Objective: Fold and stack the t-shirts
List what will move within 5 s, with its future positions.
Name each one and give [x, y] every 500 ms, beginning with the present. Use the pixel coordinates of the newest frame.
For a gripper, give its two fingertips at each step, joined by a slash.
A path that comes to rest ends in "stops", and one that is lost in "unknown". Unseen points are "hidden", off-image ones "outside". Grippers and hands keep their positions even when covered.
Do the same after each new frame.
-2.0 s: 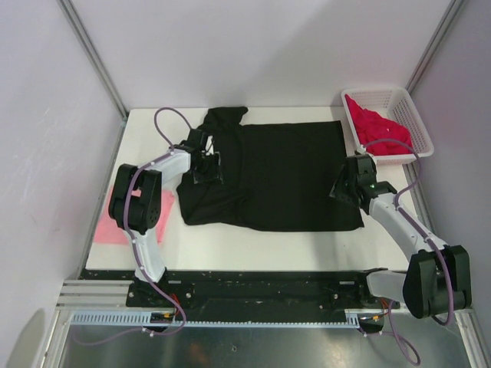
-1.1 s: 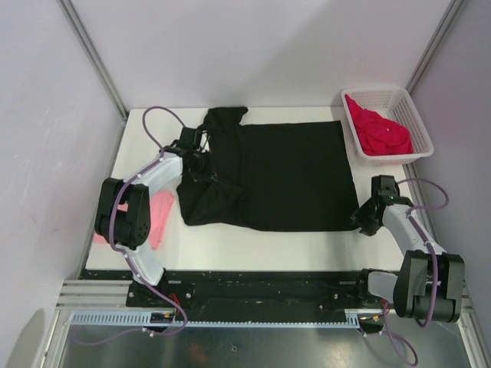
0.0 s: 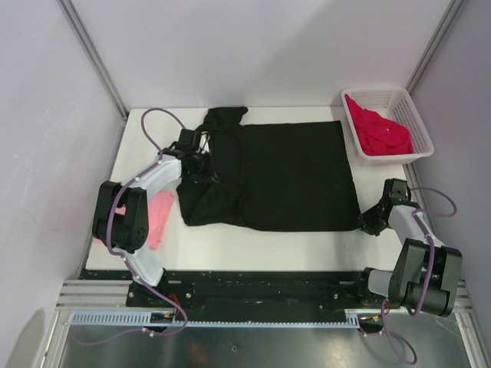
black t-shirt: [270, 175] [270, 175] [269, 169] [268, 165] [268, 163] stops
robot's left gripper: [217, 181]/[217, 181] [215, 175]/[215, 175] [206, 163]/[206, 163] [203, 146]/[203, 146] [201, 147]/[201, 147] [198, 146]/[198, 146] [196, 147]/[196, 147] [195, 148]/[195, 148] [195, 149]/[195, 149] [195, 151]/[195, 151] [196, 154]/[196, 154]
robot's right gripper: [359, 224]/[362, 228] [360, 227]/[360, 227] [362, 209]/[362, 209] [358, 195]/[358, 195] [357, 188]/[357, 188] [359, 180]/[359, 180] [355, 181]/[355, 181] [355, 176]/[355, 176] [356, 174]/[356, 174] [355, 174]/[355, 174] [347, 164]/[355, 172]

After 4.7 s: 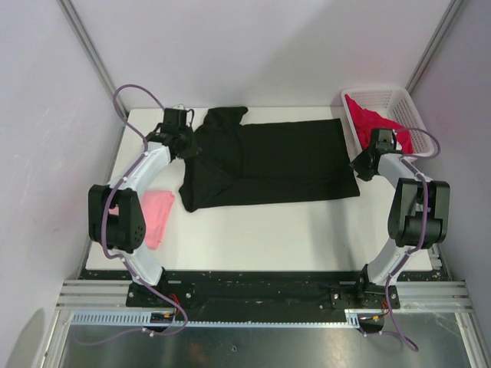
robot's left gripper: [195, 152]/[195, 152] [201, 150]/[201, 150] [216, 143]/[216, 143] [222, 143]/[222, 143] [207, 141]/[222, 138] [189, 158]/[202, 151] [188, 197]/[200, 189] [186, 202]/[198, 194] [184, 208]/[194, 200] [183, 210]/[191, 203] [182, 206]/[187, 202]
robot's right gripper: [351, 169]/[357, 175] [338, 162]/[347, 169] [329, 166]/[338, 172] [329, 171]/[338, 177] [329, 174]/[339, 179] [352, 195]/[360, 202] [354, 190]/[361, 199] [356, 191]/[362, 199] [360, 195]/[361, 196] [358, 192]/[363, 198] [358, 193]/[364, 199]

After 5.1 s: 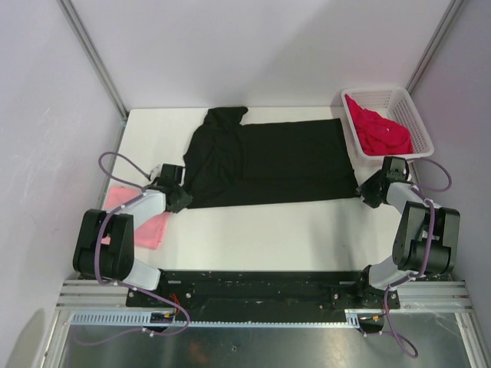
black t-shirt: [268, 160] [268, 160] [268, 160] [268, 161] [269, 174] [268, 191] [267, 196] stops
robot's left gripper: [183, 205]/[186, 203] [184, 202]/[185, 202] [184, 202]/[185, 202] [185, 202]/[185, 202] [179, 205]/[179, 205] [174, 235]/[174, 235] [166, 218]/[179, 207] [213, 193]/[223, 189] [215, 153]/[225, 149] [203, 133]/[213, 130] [214, 134]/[222, 130]
robot's right gripper: [358, 192]/[364, 200] [357, 192]/[363, 199] [356, 188]/[362, 195] [359, 191]/[359, 191] [364, 212]/[364, 212] [364, 238]/[365, 238] [360, 215]/[370, 226] [340, 208]/[349, 213] [337, 200]/[345, 205] [334, 189]/[342, 194] [332, 189]/[340, 193]

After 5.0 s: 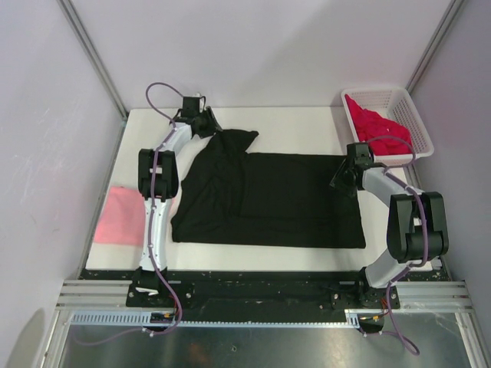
black t-shirt: [267, 196] [267, 196] [267, 195] [267, 195] [268, 197] [269, 201] [271, 205] stops
robot's left gripper: [215, 134]/[222, 130] [218, 134]/[218, 134] [217, 121]/[217, 121] [217, 125]/[217, 125] [217, 129]/[217, 129] [204, 176]/[204, 176] [196, 188]/[196, 188] stops
robot's right gripper: [332, 187]/[340, 192] [338, 174]/[345, 179] [344, 168]/[351, 172] [344, 166]/[351, 170] [340, 157]/[347, 159] [341, 159]/[348, 161] [344, 157]/[351, 159] [338, 150]/[345, 153] [340, 156]/[346, 158] stops

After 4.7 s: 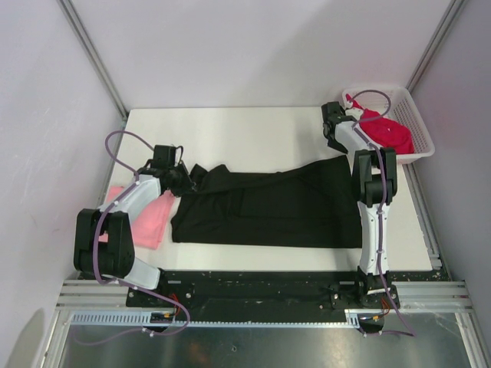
black t-shirt: [272, 207] [272, 207] [272, 207] [270, 203] [269, 199] [269, 196] [269, 198] [268, 207] [267, 210] stops
robot's left gripper: [195, 190]/[195, 190] [195, 190]/[195, 190] [196, 189]/[196, 189] [197, 147]/[197, 147] [199, 133]/[199, 133] [201, 131]/[201, 131] [204, 132]/[204, 132] [199, 156]/[199, 156] [196, 185]/[196, 185] [192, 180]/[192, 180] [193, 198]/[193, 198]
robot's right gripper: [341, 150]/[348, 152] [341, 153]/[347, 156] [345, 156]/[345, 156] [356, 147]/[356, 147] [356, 158]/[356, 158] [359, 146]/[359, 146] [365, 149]/[365, 149] [366, 168]/[366, 168] [361, 202]/[361, 202] [365, 197]/[365, 197] [360, 212]/[360, 212]

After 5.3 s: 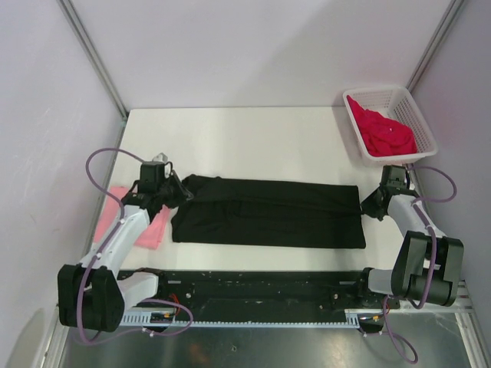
robot's left gripper: [192, 196]/[192, 196] [194, 211]/[194, 211] [196, 211]/[196, 211] [194, 206]/[194, 206] [192, 198]/[192, 198] [194, 228]/[194, 228] [196, 229]/[196, 229] [196, 230]/[196, 230] [196, 230]/[196, 230] [194, 225]/[196, 223] [189, 215]/[195, 210]
robot's right gripper: [365, 211]/[365, 211] [363, 208]/[367, 212] [342, 198]/[346, 201] [343, 205]/[346, 207] [343, 201]/[346, 203] [344, 201]/[347, 203] [292, 193]/[298, 194] [244, 200]/[249, 199] [241, 211]/[245, 210] [241, 207]/[247, 206] [214, 184]/[222, 182]

